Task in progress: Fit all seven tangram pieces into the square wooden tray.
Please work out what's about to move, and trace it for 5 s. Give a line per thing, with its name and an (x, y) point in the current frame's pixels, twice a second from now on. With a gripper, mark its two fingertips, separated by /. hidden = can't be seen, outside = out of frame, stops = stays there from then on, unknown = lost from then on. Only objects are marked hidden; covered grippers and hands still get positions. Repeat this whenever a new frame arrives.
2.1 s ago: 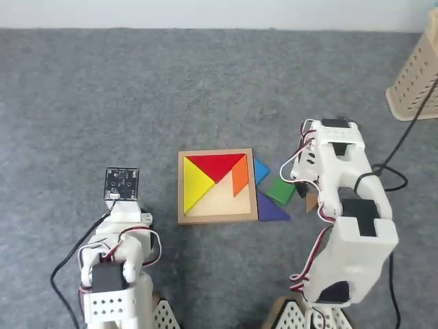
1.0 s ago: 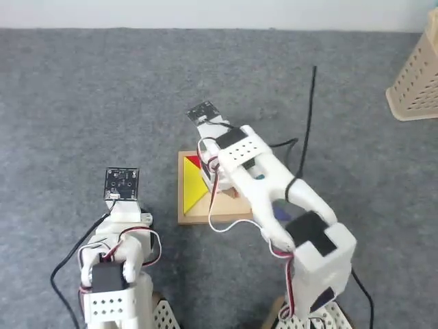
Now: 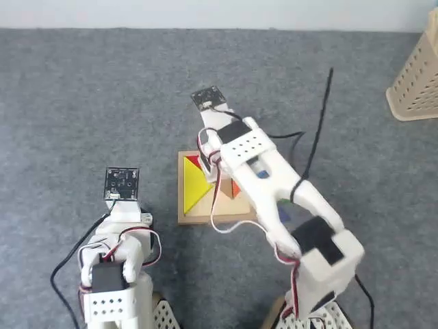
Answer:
green square piece: (279, 192) hidden hidden (279, 192) (279, 192) hidden hidden (272, 182) (272, 182) (274, 181) (278, 181)
right gripper: (218, 180)/(234, 174) (224, 191)/(239, 183) (229, 184)/(244, 178) (264, 171)/(281, 167) (276, 193)/(294, 184) (272, 200)/(292, 187) (273, 199)/(292, 185) (275, 188)/(295, 177) (267, 177)/(290, 173) (261, 169)/(285, 175) (266, 176)/(289, 182)

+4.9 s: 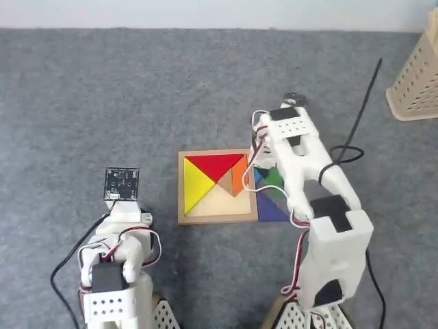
green square piece: (276, 181) (285, 184) (287, 184) (293, 188) hidden hidden (218, 199) stops
right gripper: (264, 175)/(287, 182) (273, 179)/(296, 185) (276, 180)/(298, 184) (281, 187)/(304, 189) (254, 185)/(276, 178) (227, 194)/(247, 180) (210, 209)/(227, 192) (210, 208)/(228, 191) (209, 203)/(227, 186) (247, 192)/(269, 178) (264, 217)/(284, 202)

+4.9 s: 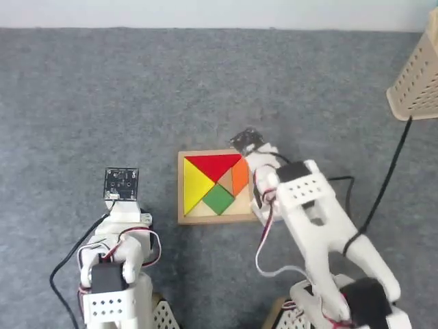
purple triangle piece: hidden hidden (271, 201) hidden hidden hidden hidden (298, 198) (297, 201) (297, 200) (306, 202)
right gripper: (264, 215)/(285, 201) (261, 223)/(281, 207) (282, 212)/(302, 201) (277, 212)/(297, 200) (267, 213)/(287, 200) (275, 207)/(295, 195) (283, 200)/(303, 191) (287, 194)/(308, 188) (281, 193)/(303, 188) (275, 194)/(299, 190) (287, 194)/(311, 191)

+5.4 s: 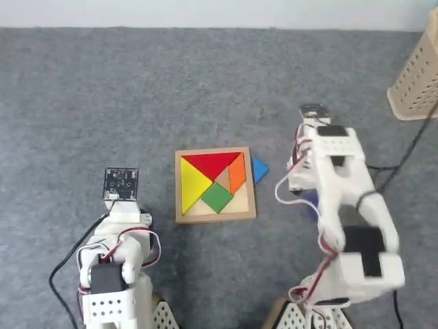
purple triangle piece: (313, 204) (313, 205) (313, 204) (305, 193) (291, 178) (285, 178) (302, 183) (305, 186) hidden (229, 187) (232, 185)
right gripper: (297, 193)/(321, 192) (299, 202)/(323, 201) (301, 204)/(322, 203) (294, 193)/(311, 192) (278, 179)/(296, 175) (266, 178)/(289, 173) (283, 178)/(307, 179) (300, 181)/(311, 183) (264, 180)/(274, 179) (224, 181)/(235, 181) (227, 178)/(240, 179)

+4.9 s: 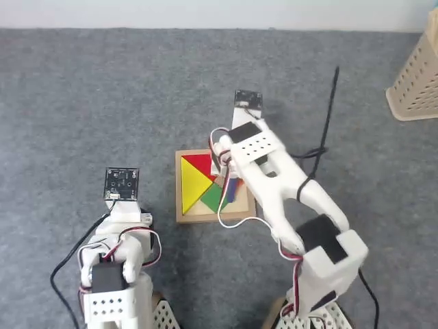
purple triangle piece: (232, 186) (234, 184) (234, 182) (234, 180) (234, 180) (234, 182) (233, 185) (232, 189) (232, 192) (233, 195) (234, 198)
right gripper: (227, 179)/(238, 180) (228, 175)/(245, 175) (228, 172)/(245, 171) (231, 171)/(248, 170) (238, 174)/(254, 172) (241, 179)/(258, 177) (240, 190)/(256, 186) (239, 200)/(255, 194) (237, 206)/(253, 199) (234, 206)/(249, 199) (230, 202)/(246, 195)

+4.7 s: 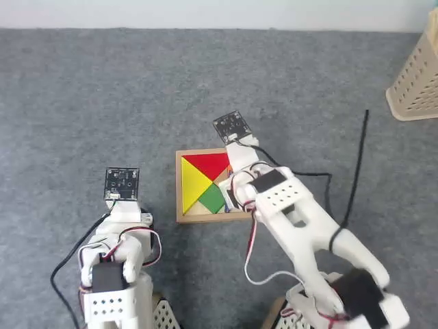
purple triangle piece: (233, 196) (235, 199) (237, 201) (238, 202) (238, 203) (238, 203) (238, 203) (238, 203) (238, 203) hidden hidden
small blue triangle piece: hidden hidden hidden hidden hidden (259, 171) (262, 176) (264, 180) (261, 180) hidden hidden
right gripper: (232, 206)/(248, 199) (229, 200)/(245, 193) (230, 196)/(245, 189) (235, 195)/(251, 189) (250, 183)/(266, 178) (254, 170)/(270, 166) (257, 174)/(270, 170) (258, 178)/(269, 173) (244, 186)/(254, 180) (213, 206)/(219, 197) (200, 213)/(203, 203)

